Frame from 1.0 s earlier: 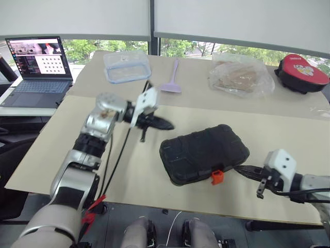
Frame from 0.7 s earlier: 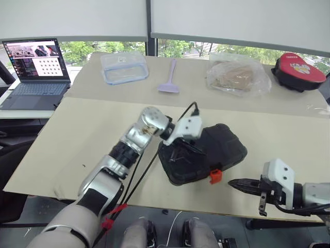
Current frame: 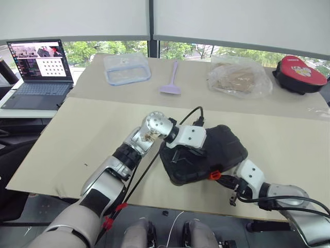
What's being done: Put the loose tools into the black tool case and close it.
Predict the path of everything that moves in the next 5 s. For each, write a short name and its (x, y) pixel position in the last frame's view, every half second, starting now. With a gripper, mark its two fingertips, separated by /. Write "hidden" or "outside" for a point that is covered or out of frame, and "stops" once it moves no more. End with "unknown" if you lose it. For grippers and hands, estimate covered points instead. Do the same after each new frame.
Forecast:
right gripper: (214, 179)/(216, 177) (210, 179)/(212, 177) (213, 187)/(215, 185) (210, 183)/(216, 180) (206, 179)/(217, 175) (204, 177)/(215, 173) (204, 174)/(214, 170) (208, 176)/(217, 172) (216, 185)/(226, 180) (213, 183)/(217, 181) (206, 175)/(208, 174)

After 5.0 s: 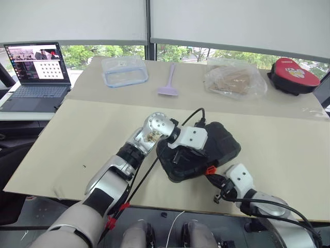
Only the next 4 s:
right gripper: (206, 175)/(208, 174) (208, 175)/(211, 174) (208, 188)/(214, 183) (205, 177)/(218, 171) (207, 173)/(216, 169) (209, 175)/(218, 171) (209, 178)/(215, 176) (206, 176)/(208, 175) (213, 170)/(214, 168)

